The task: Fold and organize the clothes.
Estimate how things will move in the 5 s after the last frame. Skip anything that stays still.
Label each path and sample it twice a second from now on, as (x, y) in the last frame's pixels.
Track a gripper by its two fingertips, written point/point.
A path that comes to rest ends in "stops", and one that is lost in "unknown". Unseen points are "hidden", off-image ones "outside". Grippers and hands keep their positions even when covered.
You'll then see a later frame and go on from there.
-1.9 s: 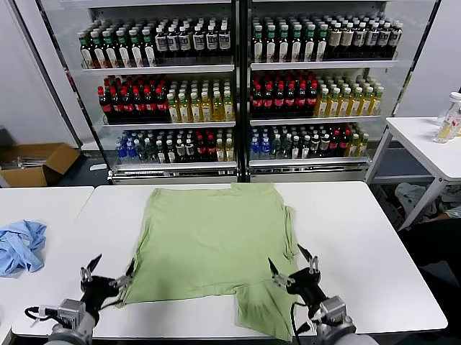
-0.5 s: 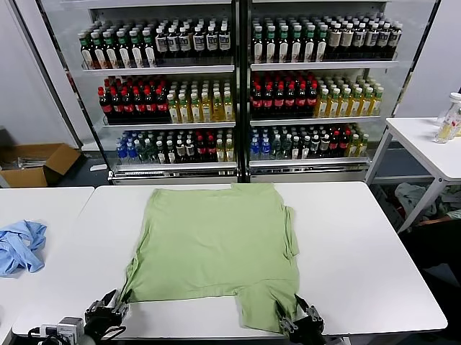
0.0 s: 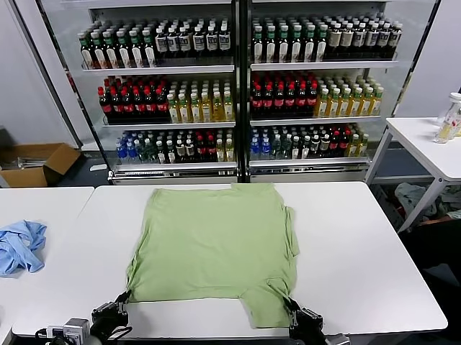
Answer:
light green polo shirt: (218, 247) (222, 251) (225, 254) (228, 252) (226, 241) (227, 238) (227, 238) (227, 238) (227, 238) (228, 240) (231, 249)
robot's left gripper: (127, 293)/(129, 293) (131, 299)/(132, 299) (125, 316)/(127, 317) (125, 277)/(126, 277) (135, 250)/(136, 250) (144, 241)/(145, 241) (132, 243)/(146, 245) (126, 255)/(153, 257) (129, 266)/(147, 267) (139, 270)/(141, 270) (138, 279)/(139, 279)
robot's right gripper: (290, 300)/(288, 301) (305, 300)/(303, 301) (310, 309)/(308, 310) (310, 270)/(308, 270) (301, 250)/(299, 250) (296, 249)/(294, 249) (307, 250)/(289, 255) (316, 260)/(289, 266) (309, 267)/(295, 270) (305, 269)/(303, 270) (317, 278)/(314, 278)

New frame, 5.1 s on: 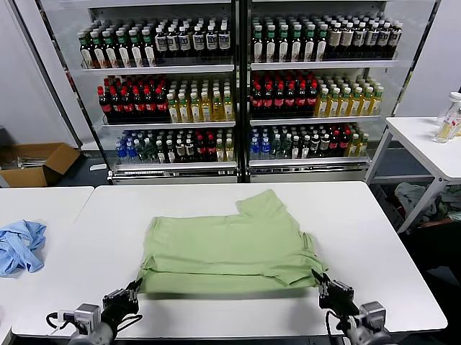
light green polo shirt: (231, 251) (235, 267) (235, 268) (235, 268) (235, 268) (235, 268) (235, 268) (235, 268) (235, 268) (236, 269) (237, 276)
robot's left gripper: (137, 283)/(139, 283) (132, 297)/(138, 298) (120, 270)/(145, 274) (125, 241)/(153, 246) (133, 225)/(157, 230) (136, 223)/(159, 227) (140, 225)/(161, 229) (149, 230)/(156, 231) (153, 229)/(154, 229) (145, 228)/(146, 228) (144, 247)/(145, 247)
robot's right gripper: (318, 282)/(315, 283) (325, 292)/(317, 294) (342, 260)/(316, 265) (316, 218)/(290, 221) (293, 200)/(270, 202) (283, 199)/(261, 201) (282, 202)/(261, 204) (275, 205)/(266, 206) (273, 203)/(272, 204) (289, 203)/(287, 203) (299, 225)/(297, 225)

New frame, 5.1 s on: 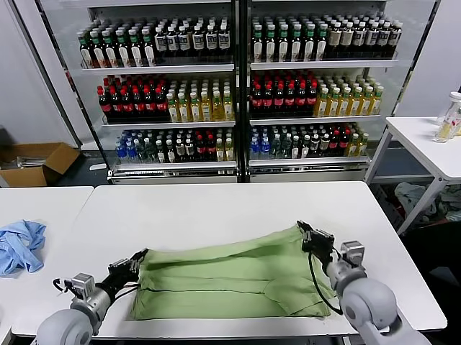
light green polo shirt: (238, 278) (235, 283) (234, 285) (233, 285) (233, 285) (232, 285) (216, 283) (188, 279) (175, 277) (182, 277) (188, 277)
robot's left gripper: (144, 250)/(145, 250) (142, 258)/(143, 258) (143, 263)/(145, 264) (136, 257)/(151, 260) (129, 270)/(157, 270) (139, 279)/(153, 277) (138, 271)/(140, 271) (71, 250)/(74, 250) (133, 250)/(135, 250) (193, 251)/(195, 251) (214, 247)/(224, 246)
robot's right gripper: (301, 229)/(299, 229) (310, 247)/(308, 248) (308, 262)/(306, 263) (321, 259)/(304, 263) (326, 259)/(297, 266) (325, 260)/(296, 267) (326, 258)/(297, 265) (326, 255)/(296, 261) stops

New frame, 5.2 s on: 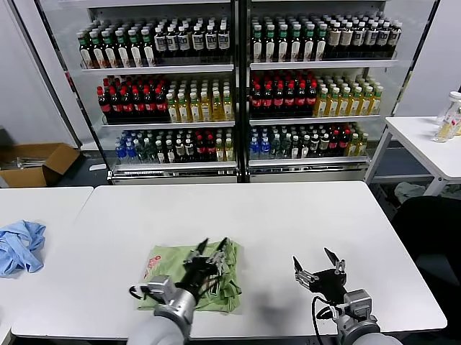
light green polo shirt: (191, 277) (190, 277) (190, 277) (189, 277) (155, 269) (112, 258) (142, 259) (188, 259) (203, 261) stops
robot's left gripper: (206, 239)/(222, 239) (143, 258)/(172, 257) (135, 269)/(162, 267) (147, 270)/(157, 268) (130, 253)/(132, 253) (67, 225)/(69, 224) (178, 242)/(180, 241) (219, 234)/(221, 234) (216, 222)/(233, 222) (155, 220)/(186, 225) (143, 225)/(176, 230)
robot's right gripper: (323, 254)/(293, 261) (320, 254)/(291, 261) (319, 254)/(290, 261) (319, 254)/(290, 261) (318, 250)/(288, 257) (318, 248)/(288, 255) (319, 248)/(289, 256) (320, 247)/(290, 255) (314, 245)/(285, 252) (269, 257)/(243, 262) (248, 263)/(233, 265)

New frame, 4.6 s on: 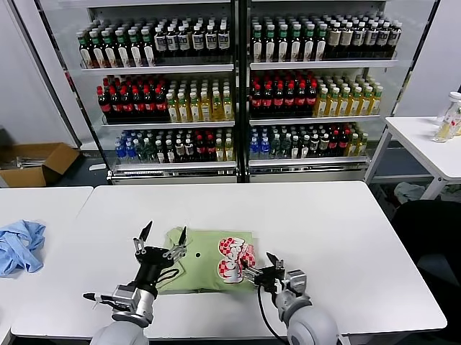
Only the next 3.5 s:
light green polo shirt: (206, 262) (207, 261) (216, 258) (239, 252) (248, 250) stops
robot's left gripper: (151, 222)/(183, 226) (142, 225)/(175, 230) (140, 223)/(173, 229) (147, 222)/(178, 229) (147, 211)/(178, 220) (141, 196)/(172, 205) stops
robot's right gripper: (265, 259)/(240, 263) (244, 263)/(233, 265) (256, 249)/(254, 249) (287, 237)/(279, 239) (311, 224)/(287, 231) (329, 208)/(301, 215) (336, 205)/(307, 211) (340, 205)/(312, 211)

